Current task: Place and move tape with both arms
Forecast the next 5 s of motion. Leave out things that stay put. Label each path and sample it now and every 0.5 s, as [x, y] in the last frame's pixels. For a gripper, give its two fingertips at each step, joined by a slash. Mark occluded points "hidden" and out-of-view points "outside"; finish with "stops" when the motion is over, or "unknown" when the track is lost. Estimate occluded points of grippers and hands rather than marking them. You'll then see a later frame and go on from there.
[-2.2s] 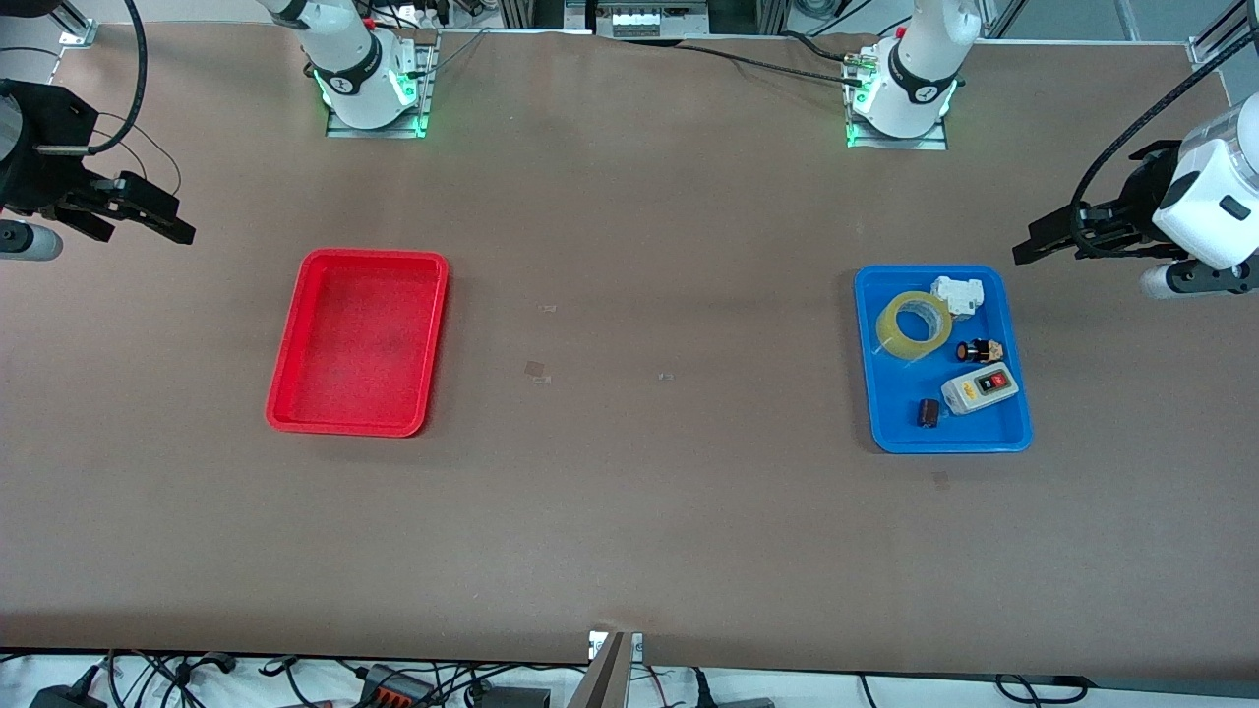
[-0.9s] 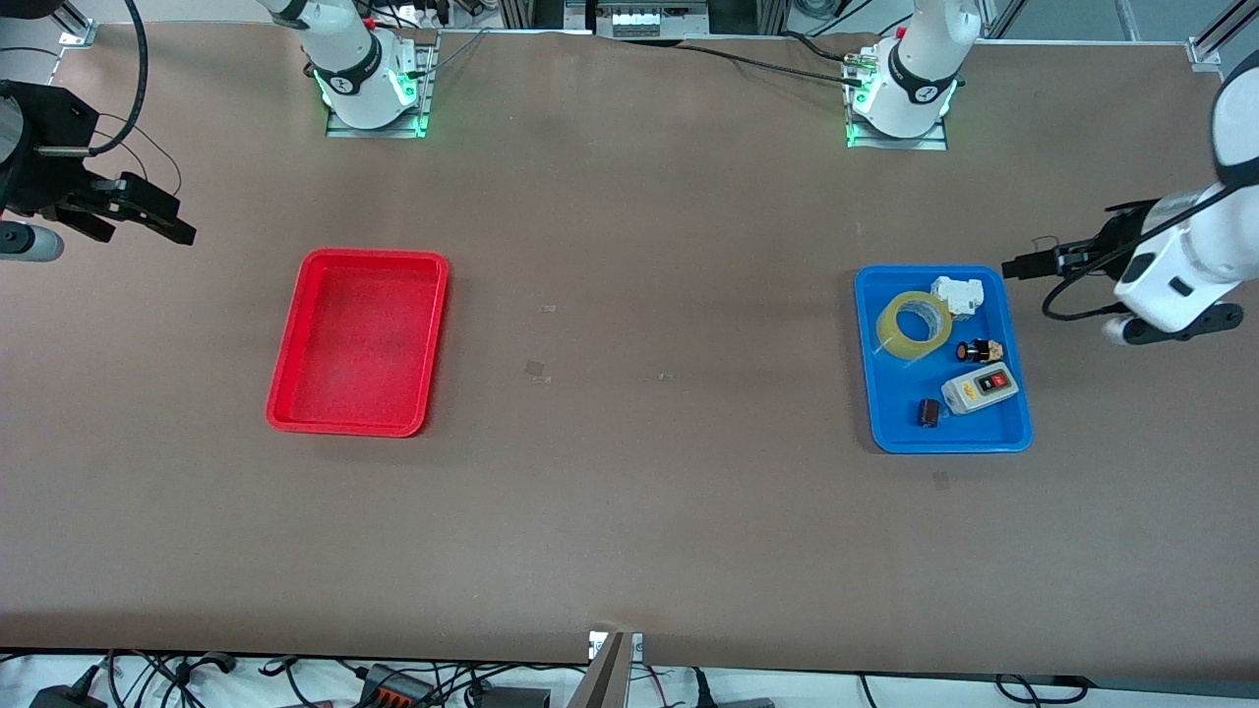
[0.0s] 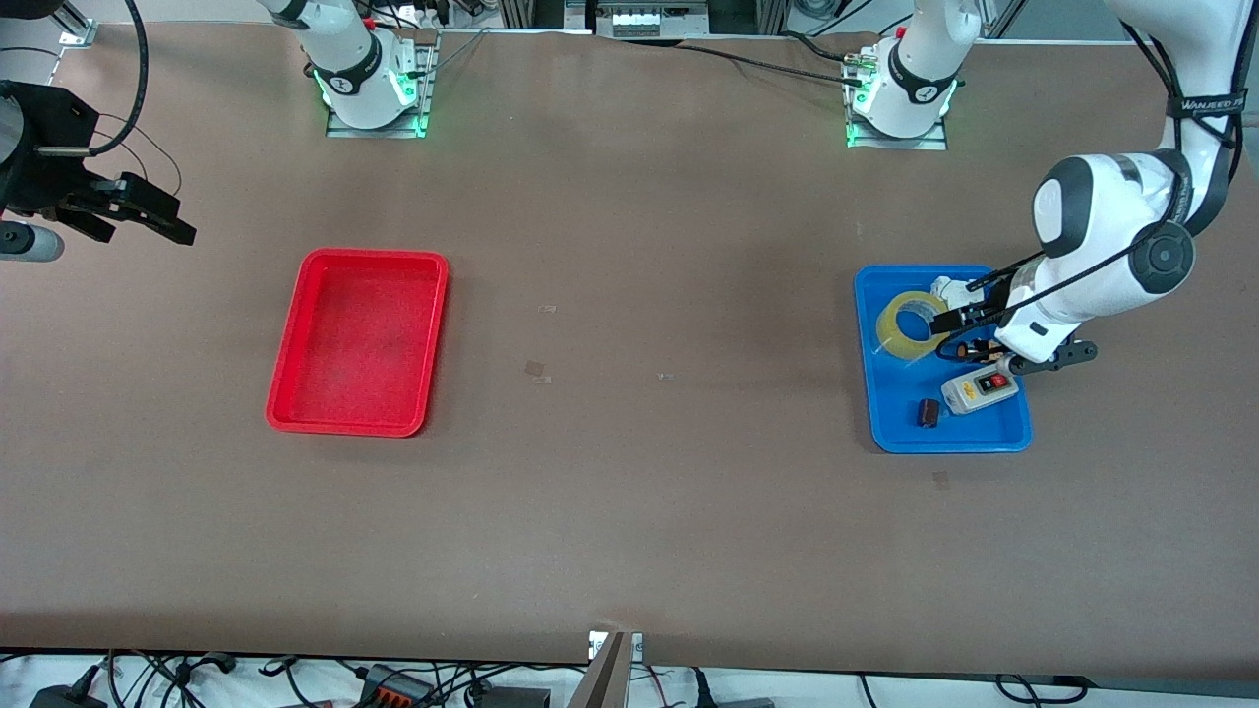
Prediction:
yellow tape roll: [913, 324] [913, 324] [913, 324] [911, 324] [909, 324] [907, 324] [911, 321] [931, 319] [909, 320] [879, 322] [829, 322]
robot's left gripper: [939, 327]/[989, 316] [920, 330]/[969, 319] [917, 321]/[966, 316] [909, 317]/[957, 314] [908, 316]/[955, 313] [913, 315]/[940, 313] [928, 316]/[940, 315] [951, 314]/[963, 313] [961, 322]/[974, 321] [914, 319]/[928, 319] [852, 320]/[866, 319]

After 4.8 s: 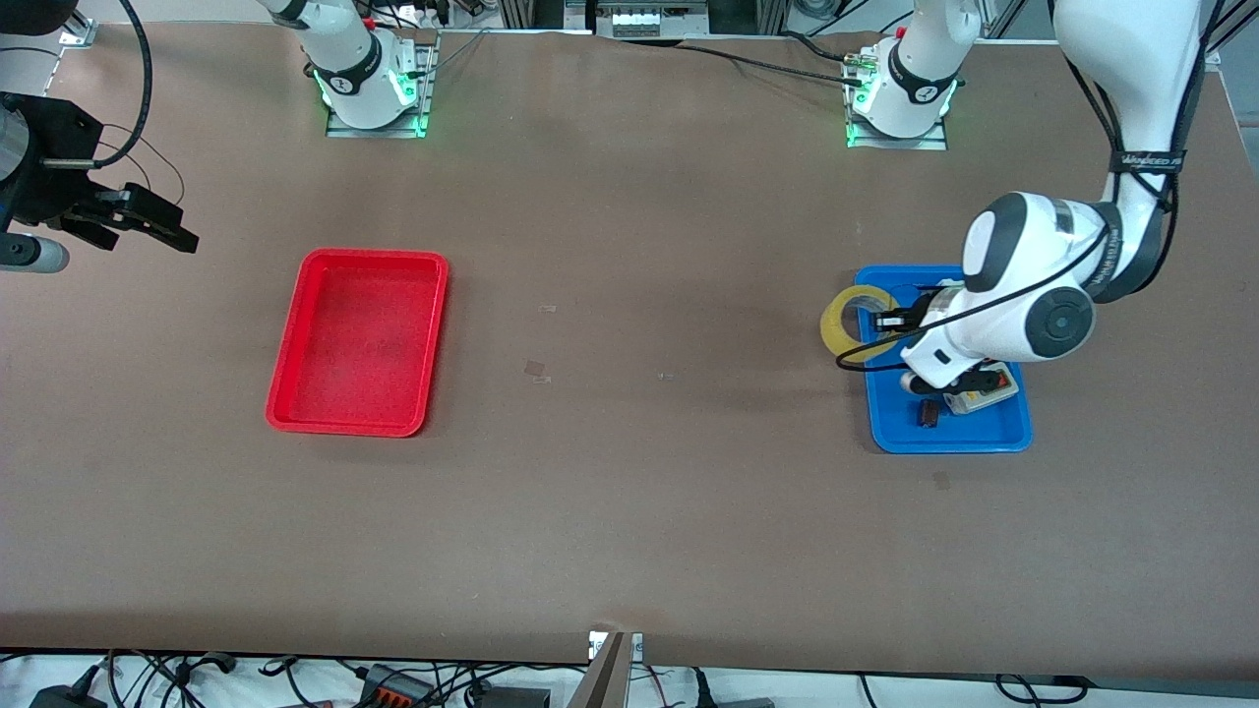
yellow tape roll: [862, 323] [782, 320] [702, 318] [637, 322] [601, 331] stops
robot's left gripper: [881, 319]/[895, 318] [800, 318]/[813, 315] [717, 317]/[730, 313] [649, 309]/[662, 304] [616, 321]/[628, 317] [602, 326]/[636, 313] [645, 341]/[697, 315] [798, 300]/[860, 270] [940, 283]/[1008, 257] [1039, 253]/[1111, 237] [1014, 252]/[1084, 242]
robot's right gripper: [104, 237]/[182, 242] [104, 238]/[181, 243] [105, 239]/[182, 245] [107, 241]/[183, 246] [110, 245]/[187, 250] [111, 246]/[187, 251] [193, 272]/[266, 271] [338, 301]/[404, 298] [436, 317]/[496, 317] [508, 340]/[561, 339] [541, 341]/[591, 339]

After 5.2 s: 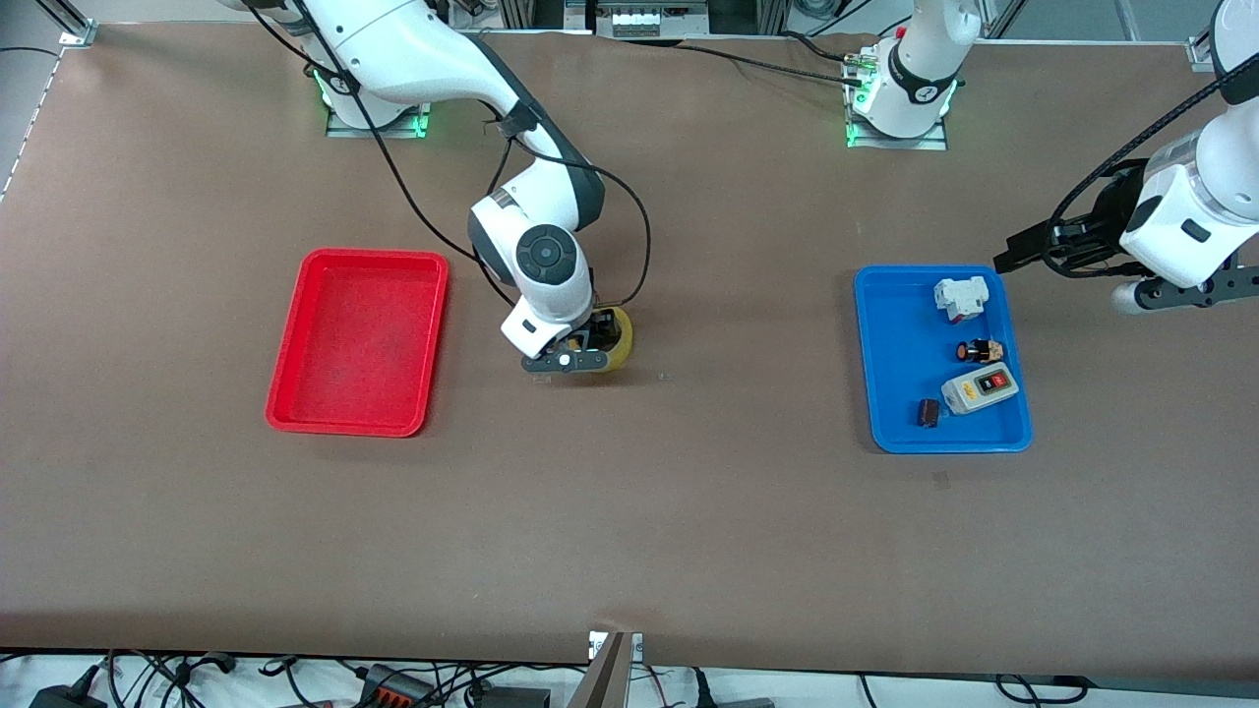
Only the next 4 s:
yellow tape roll: [598, 336] [597, 336] [585, 332] [513, 330] [439, 327] [366, 325] stops
robot's right gripper: [547, 339]/[596, 337] [559, 342]/[593, 339] [550, 337]/[561, 336] [410, 344]/[422, 344] [334, 334]/[345, 332] [333, 329]/[343, 328] [310, 342]/[343, 339] [238, 357]/[296, 352] [139, 316]/[211, 313]

